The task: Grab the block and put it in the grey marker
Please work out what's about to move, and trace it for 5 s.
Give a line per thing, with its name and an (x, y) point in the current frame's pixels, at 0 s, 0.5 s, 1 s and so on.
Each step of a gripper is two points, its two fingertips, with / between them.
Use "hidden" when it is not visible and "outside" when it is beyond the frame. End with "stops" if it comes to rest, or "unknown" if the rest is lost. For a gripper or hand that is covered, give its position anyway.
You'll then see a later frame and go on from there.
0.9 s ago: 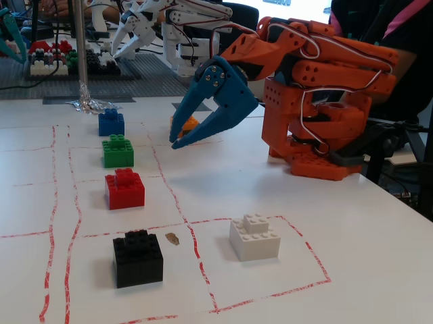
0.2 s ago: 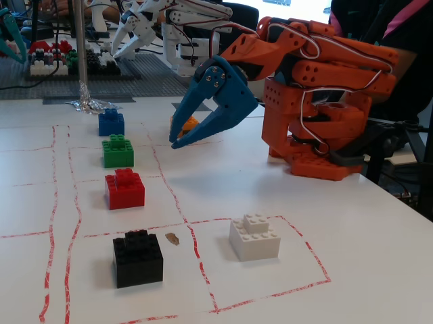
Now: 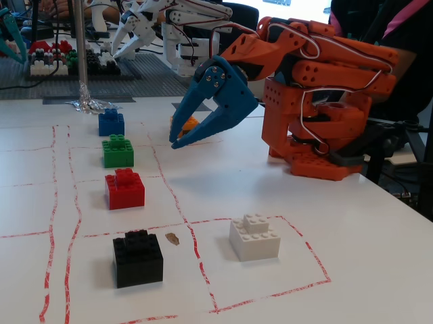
orange block: (185, 124) (185, 124) (185, 124) (185, 124) (185, 124) (185, 124) (184, 124) (184, 124) (180, 107) (176, 90) (173, 73)
blue gripper: (172, 141)/(173, 147) (181, 142)/(183, 148) (171, 105)/(174, 110) (181, 86)/(184, 90) (167, 80)/(191, 95) (170, 92)/(196, 111) (174, 106)/(197, 124) (177, 120)/(199, 137) (171, 105)/(194, 118) (165, 90)/(189, 99) (158, 76)/(184, 80)

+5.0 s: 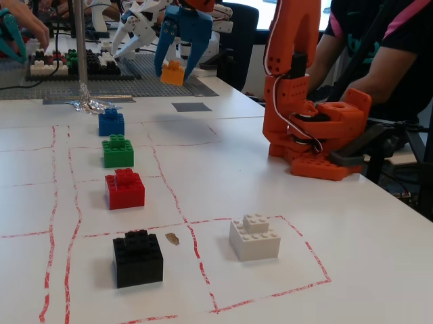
orange block: (173, 73) (186, 89) (195, 99) stops
blue gripper: (158, 76)/(184, 80) (173, 94)/(197, 92) (182, 104)/(205, 99) (184, 96)/(206, 92) (190, 77)/(208, 75) (191, 74)/(199, 75) (162, 84)/(166, 89) (155, 113)/(156, 119) (170, 144)/(170, 150) stops

